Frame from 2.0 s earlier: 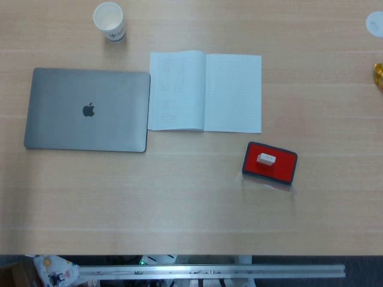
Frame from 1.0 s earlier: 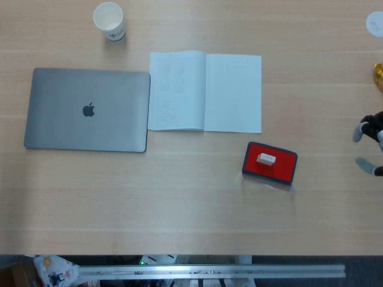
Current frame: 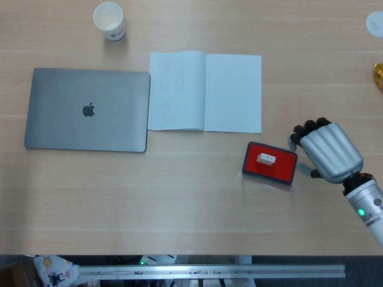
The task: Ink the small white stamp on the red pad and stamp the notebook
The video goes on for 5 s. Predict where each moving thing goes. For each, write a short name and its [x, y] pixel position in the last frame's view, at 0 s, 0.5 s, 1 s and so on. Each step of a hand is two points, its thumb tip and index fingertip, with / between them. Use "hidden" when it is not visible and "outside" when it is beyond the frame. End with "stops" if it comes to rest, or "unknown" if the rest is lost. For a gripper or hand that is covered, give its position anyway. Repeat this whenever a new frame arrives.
right robot hand: [299, 166]/[293, 149] [282, 166]/[274, 151] [272, 167]/[264, 152] [269, 164]/[263, 150] [271, 165]/[266, 152] [272, 166]/[267, 155] [271, 164]/[267, 154] [271, 163]/[266, 153] [268, 161]/[263, 150] [269, 163]/[266, 152] [274, 166]/[272, 155]

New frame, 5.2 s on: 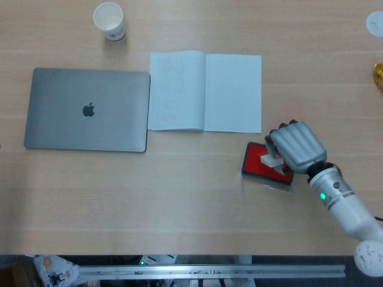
small white stamp: [272, 160] [279, 161] [282, 160] [284, 157] [282, 157] [279, 160] [278, 163] [279, 162] [275, 148] [266, 129] [257, 122]
right robot hand: [275, 167]/[274, 156] [283, 167]/[281, 157] [285, 166]/[283, 156] [287, 161]/[283, 152] [285, 161]/[281, 152] [283, 165]/[279, 155] [282, 167]/[279, 157] [282, 167]/[279, 157] [280, 152]/[278, 142] [272, 133]/[270, 123] [262, 126]/[260, 116]
left robot hand: outside [0, 184]/[2, 147] [0, 185]/[2, 148] [1, 185]/[3, 148] [0, 186]/[2, 149] [0, 186]/[3, 150] [1, 186]/[5, 150] [1, 187]/[5, 150] [2, 188]/[6, 152] [4, 190]/[8, 154] [4, 191]/[9, 155]

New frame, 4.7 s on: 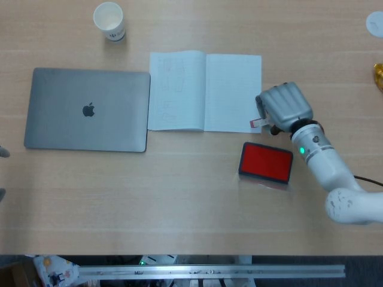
small white stamp: [260, 123] [254, 121] [248, 120] [246, 120] [245, 119] [247, 116] [249, 108] [247, 109] stops
right robot hand: [266, 127]/[263, 117] [259, 125]/[257, 115] [253, 123]/[250, 113] [250, 122]/[247, 113] [250, 122]/[246, 112] [252, 120]/[249, 110] [253, 112]/[251, 101] [251, 113]/[248, 103] stops
left robot hand: [4, 191]/[8, 155] [4, 191]/[10, 155] [5, 192]/[11, 156] [5, 192]/[11, 156] [5, 192]/[11, 157] [3, 194]/[8, 158] [2, 195]/[8, 160] stops

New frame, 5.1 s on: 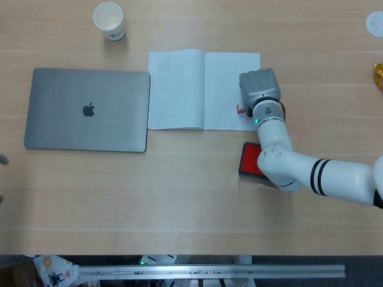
small white stamp: [245, 108] [247, 104] [266, 103] [294, 116] [302, 127] [302, 127] [300, 124] [305, 130] stops
right robot hand: [248, 112]/[246, 102] [251, 108]/[249, 98] [271, 108]/[270, 97] [299, 120]/[297, 110] [307, 132]/[305, 121] [305, 131]/[300, 119] [305, 128]/[301, 116] [310, 132]/[303, 119] [316, 127]/[309, 111] [372, 110]/[368, 91] outside
left robot hand: [1, 197]/[7, 163] [1, 198]/[7, 163] [3, 199]/[9, 163] [6, 199]/[12, 164] [8, 200]/[14, 164] [8, 201]/[16, 165] [7, 202]/[14, 166] [8, 202]/[16, 166] [8, 199]/[14, 163] [2, 173]/[4, 136] [4, 154]/[0, 118]

